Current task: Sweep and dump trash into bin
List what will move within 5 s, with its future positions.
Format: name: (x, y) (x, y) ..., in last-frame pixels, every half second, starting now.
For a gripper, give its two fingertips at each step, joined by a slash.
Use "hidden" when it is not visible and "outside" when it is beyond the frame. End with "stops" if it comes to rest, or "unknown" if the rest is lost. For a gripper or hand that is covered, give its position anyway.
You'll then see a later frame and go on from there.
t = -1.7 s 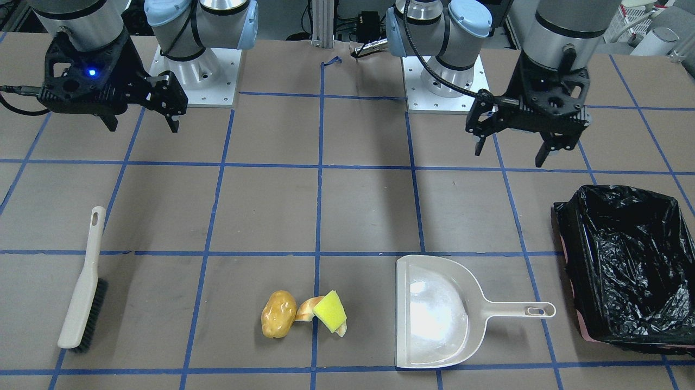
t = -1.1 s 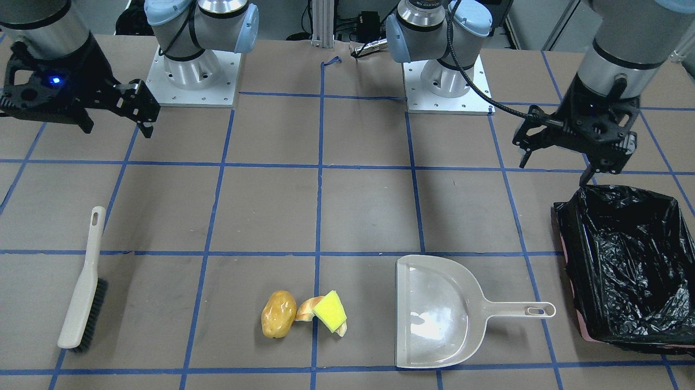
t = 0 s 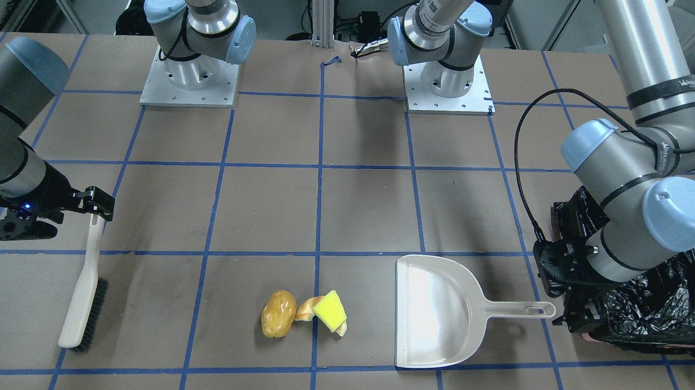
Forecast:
white hand brush: (84, 290) (84, 290) (84, 290) (84, 290) (84, 290) (83, 291) (81, 292) (95, 294) (146, 297) (197, 300) (238, 295)
robot's left gripper: (553, 322)/(539, 278) (537, 331)/(526, 289) (529, 331)/(519, 291) (526, 326)/(518, 295) (524, 321)/(518, 299) (523, 317)/(518, 301) (526, 316)/(521, 301) (523, 315)/(519, 300) stops
robot's right gripper: (109, 216)/(63, 218) (115, 229)/(73, 230) (115, 229)/(76, 230) (116, 230)/(81, 230) (114, 232)/(83, 231) (112, 233)/(86, 233) (105, 234)/(94, 234) (109, 238)/(98, 238) (162, 244)/(150, 244) (225, 243)/(214, 242) (260, 239)/(249, 238)

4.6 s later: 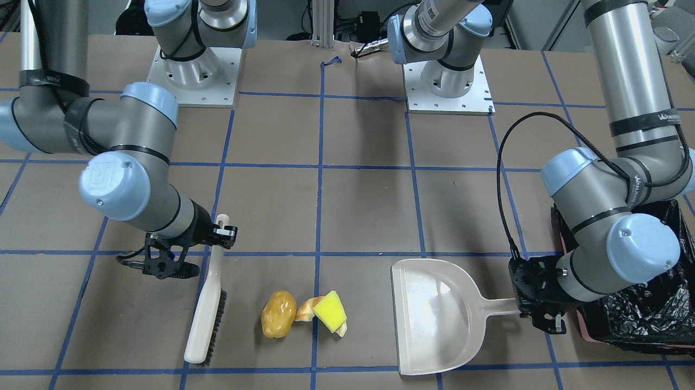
white hand brush: (207, 300) (245, 294) (270, 300) (293, 308) (317, 315) (345, 310) (374, 305) (395, 300) (396, 294) (397, 287) (317, 292)
golden potato: (279, 314) (279, 314) (297, 321) (318, 330) (339, 337) (368, 341) (396, 345) (417, 347) (419, 344) (421, 342) (424, 341)
croissant: (319, 313) (319, 313) (331, 312) (345, 312) (360, 311) (383, 307) (407, 304) (425, 301) (428, 301) (432, 300) (435, 299)
yellow and green sponge: (330, 311) (330, 311) (343, 306) (357, 301) (373, 296) (398, 293) (423, 291) (442, 290) (445, 290) (448, 291) (451, 291)
robot's right gripper: (234, 242)/(223, 241) (265, 238)/(254, 237) (291, 244)/(280, 242) (317, 254)/(306, 252) (344, 257)/(333, 255) (366, 248)/(355, 247) (393, 246)/(383, 245) (418, 245)/(407, 244) (428, 242)/(417, 240) (415, 223)/(404, 221) (355, 226)/(343, 222)

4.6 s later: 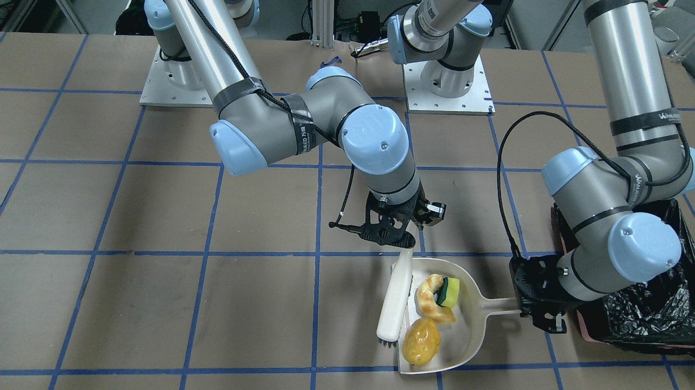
white hand brush: (397, 286) (297, 293) (192, 290) (126, 283) (103, 280) (80, 277) (74, 277) (71, 282) (72, 285) (73, 289) (74, 291)
white dustpan: (446, 315) (449, 314) (468, 307) (512, 291) (570, 272) (628, 254) (670, 228) (673, 220) (670, 212) (667, 203) (669, 200)
golden potato: (421, 341) (425, 341) (447, 337) (500, 323) (572, 304) (644, 285) (680, 259) (676, 250) (667, 242) (659, 233) (654, 230)
croissant: (432, 300) (435, 299) (452, 290) (493, 274) (551, 256) (609, 237) (652, 215) (656, 208) (654, 201) (651, 193) (652, 192)
yellow and green sponge: (448, 291) (452, 291) (469, 281) (511, 263) (569, 243) (627, 224) (670, 202) (674, 197) (673, 191) (672, 185) (673, 184)
robot's left gripper: (521, 314)/(517, 298) (522, 314)/(518, 298) (541, 302)/(535, 286) (591, 275)/(583, 259) (659, 242)/(647, 226) outside outside outside outside outside outside
robot's right gripper: (408, 222)/(396, 219) (335, 226)/(323, 223) (221, 223)/(208, 220) (151, 216)/(137, 213) (115, 214)/(102, 213) (100, 216)/(87, 215) (99, 219)/(87, 219) (100, 224)/(89, 223) (102, 226)/(91, 226) (99, 230)/(88, 230) (96, 234)/(84, 234)

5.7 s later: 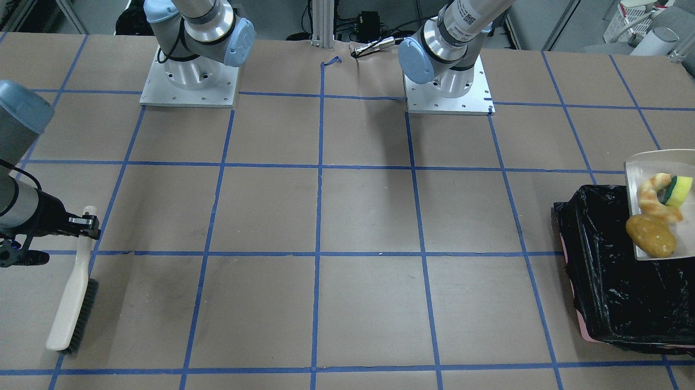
white dustpan: (680, 203) (681, 205) (672, 211) (642, 226) (611, 241) (561, 264) (468, 301) (462, 305) (455, 309) stops
golden potato: (650, 235) (626, 260) (609, 277) hidden hidden hidden hidden hidden hidden hidden hidden
croissant: (655, 197) (621, 226) (598, 245) hidden hidden hidden (598, 245) hidden hidden hidden hidden
robot's left gripper: outside outside outside outside outside (616, 281)/(611, 264) (547, 307)/(544, 290) (532, 316)/(529, 300) (527, 315)/(524, 299) (528, 320)/(521, 286) (527, 308)/(516, 278)
robot's right gripper: (99, 234)/(87, 234) (101, 233)/(89, 233) (101, 233)/(90, 233) (103, 234)/(89, 233) (103, 232)/(73, 231) (88, 215)/(43, 213) (83, 173)/(30, 172) (144, 149)/(89, 155) (189, 142)/(136, 150) (194, 137)/(141, 145) (193, 137)/(139, 145)

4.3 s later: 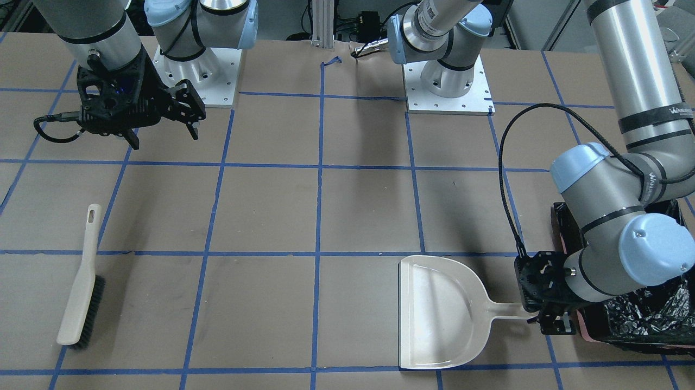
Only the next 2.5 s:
robot's left gripper: (527, 319)/(521, 289) (529, 316)/(520, 283) (516, 287)/(500, 257) (488, 226)/(452, 190) (493, 167)/(440, 153) (498, 143)/(445, 139)

